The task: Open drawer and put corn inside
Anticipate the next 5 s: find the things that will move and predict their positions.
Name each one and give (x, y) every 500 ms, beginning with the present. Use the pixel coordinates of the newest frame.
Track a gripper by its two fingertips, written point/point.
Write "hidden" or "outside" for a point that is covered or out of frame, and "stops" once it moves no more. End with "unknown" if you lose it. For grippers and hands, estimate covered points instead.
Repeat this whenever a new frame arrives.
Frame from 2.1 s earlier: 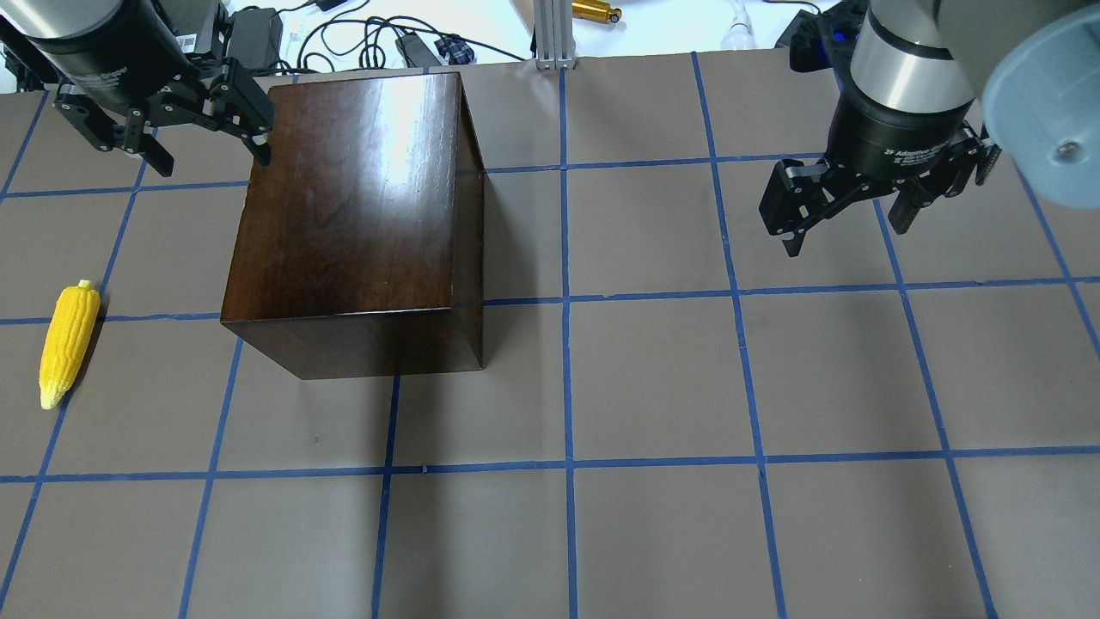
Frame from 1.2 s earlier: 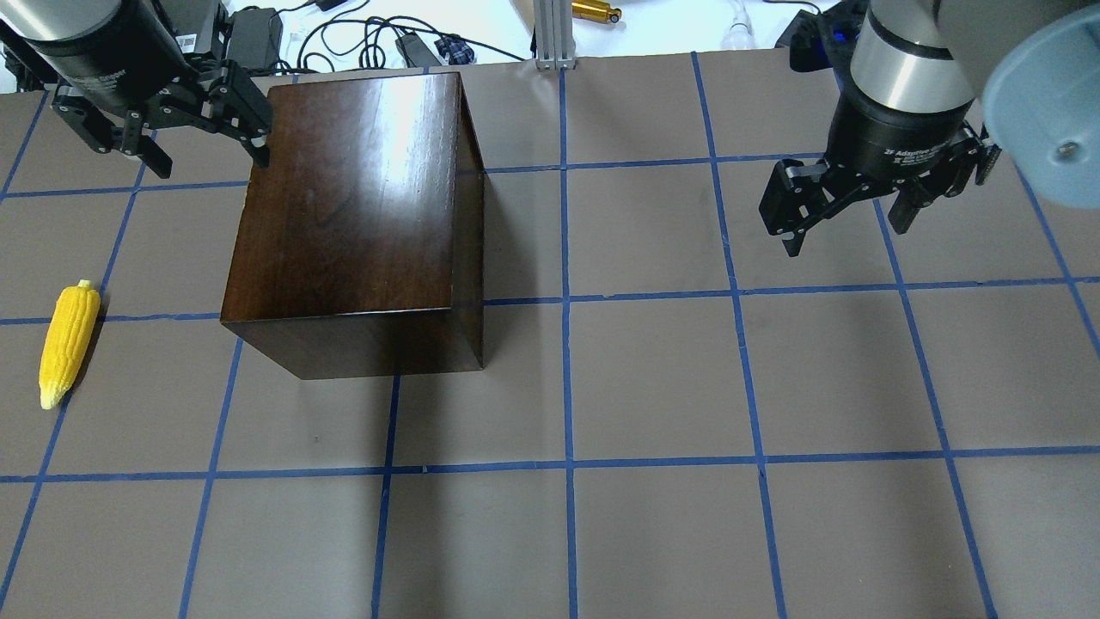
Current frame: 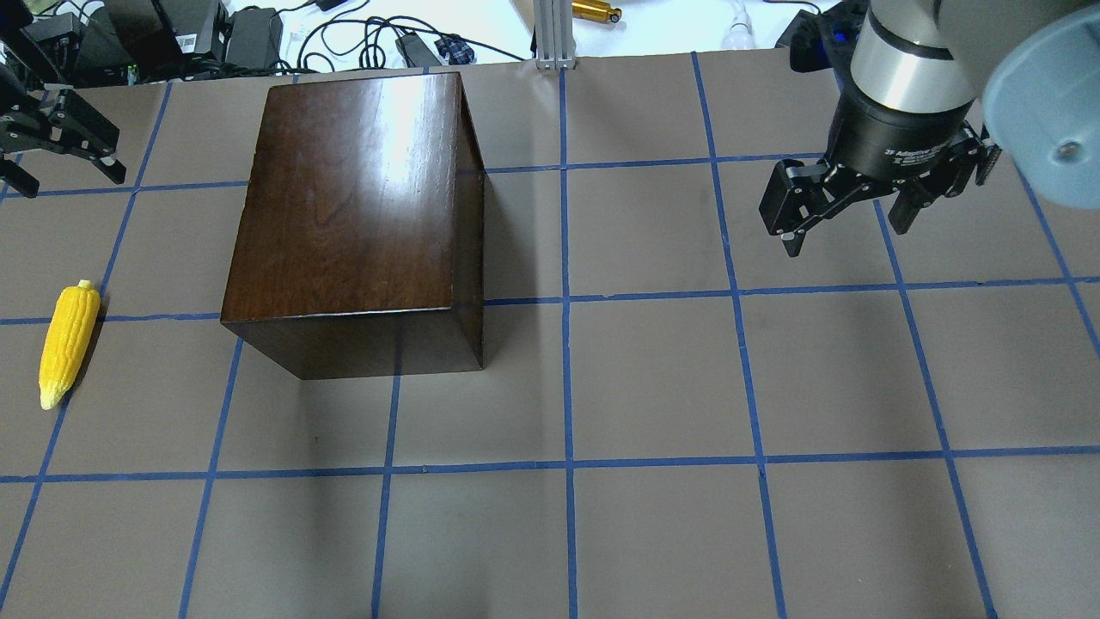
wooden drawer with handle: hidden hidden hidden hidden hidden hidden hidden (288, 225) (279, 225) (267, 226) (251, 228)
robot's left gripper: (41, 191)/(122, 178) (75, 208)/(145, 196) (137, 219)/(196, 207) (180, 214)/(231, 198) (196, 223)/(245, 206) (213, 230)/(260, 214) (216, 233)/(263, 216) (210, 232)/(257, 216) (205, 234)/(252, 217) (187, 238)/(234, 220) (172, 242)/(220, 225)

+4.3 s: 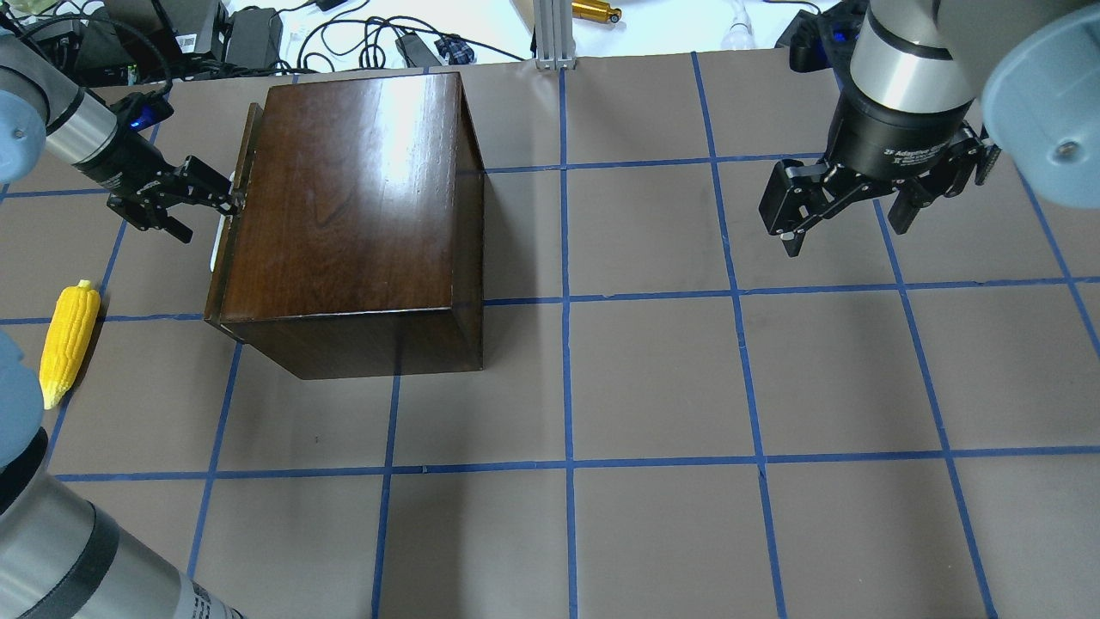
wooden drawer with handle: (273, 225) (261, 227) (240, 229) (227, 230) (219, 231) (210, 232) stops
robot's left gripper: (194, 237)/(241, 220) (181, 239)/(229, 222) (160, 245)/(208, 229) (145, 247)/(195, 232) (125, 252)/(175, 237) (115, 246)/(167, 231) (87, 228)/(143, 213) (40, 224)/(102, 210) outside/(58, 249) (6, 287)/(67, 279) (36, 298)/(92, 295)

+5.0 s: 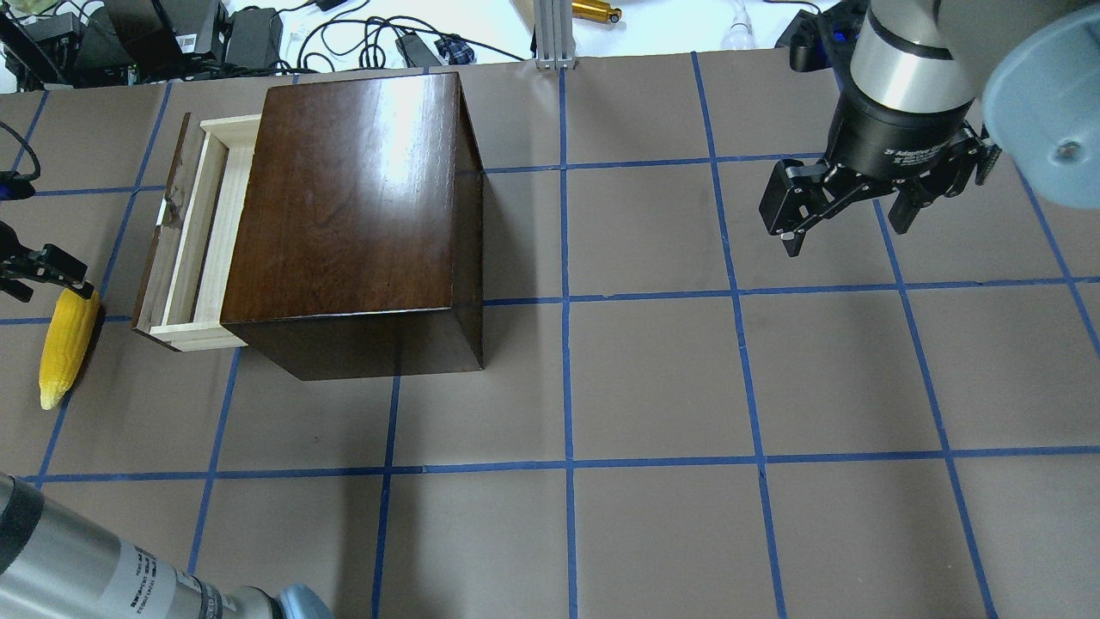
yellow corn cob: (69, 344) (69, 344) (67, 344) (55, 339) (45, 334) (42, 332) (6, 305) (10, 260) (95, 218) (140, 221) (184, 223)
robot's left gripper: (33, 297)/(89, 293) (62, 313)/(114, 310) (65, 320)/(114, 319) (80, 323)/(103, 323) (83, 321)/(91, 321) (82, 320)/(90, 320) (45, 295)/(53, 295) (23, 249)/(30, 249) (136, 204)/(141, 204) (218, 206)/(222, 206) (211, 208)/(234, 207)

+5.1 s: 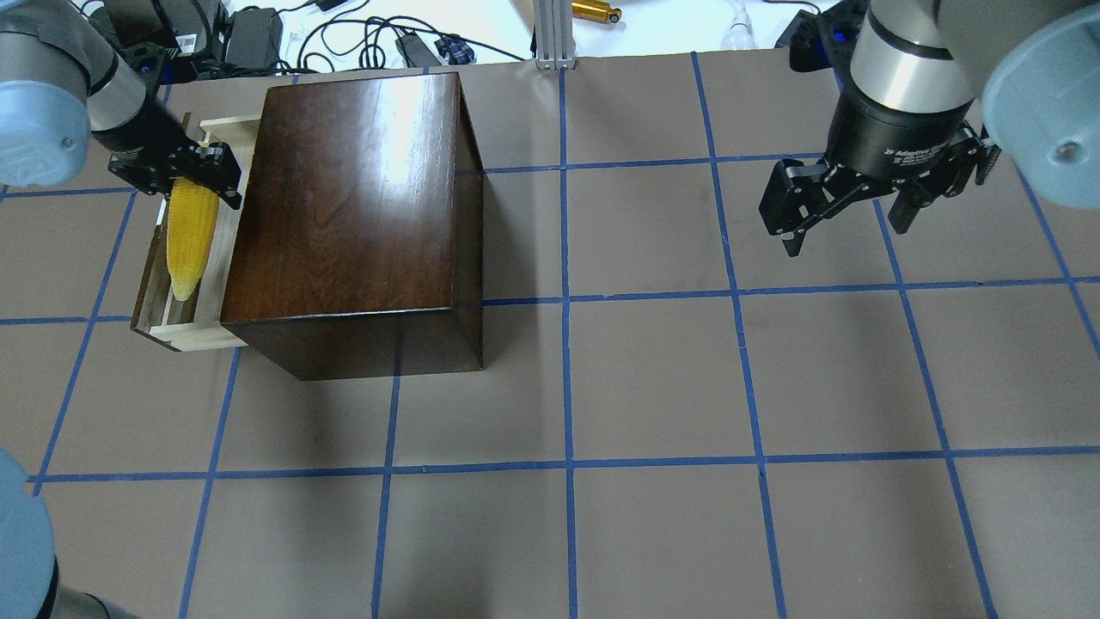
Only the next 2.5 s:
yellow corn cob: (192, 224) (204, 228) (215, 233) stops
robot's left gripper: (203, 206)/(237, 204) (162, 187)/(229, 184) (119, 176)/(199, 174) (153, 195)/(239, 189) (248, 204)/(334, 196) (254, 205)/(340, 198)

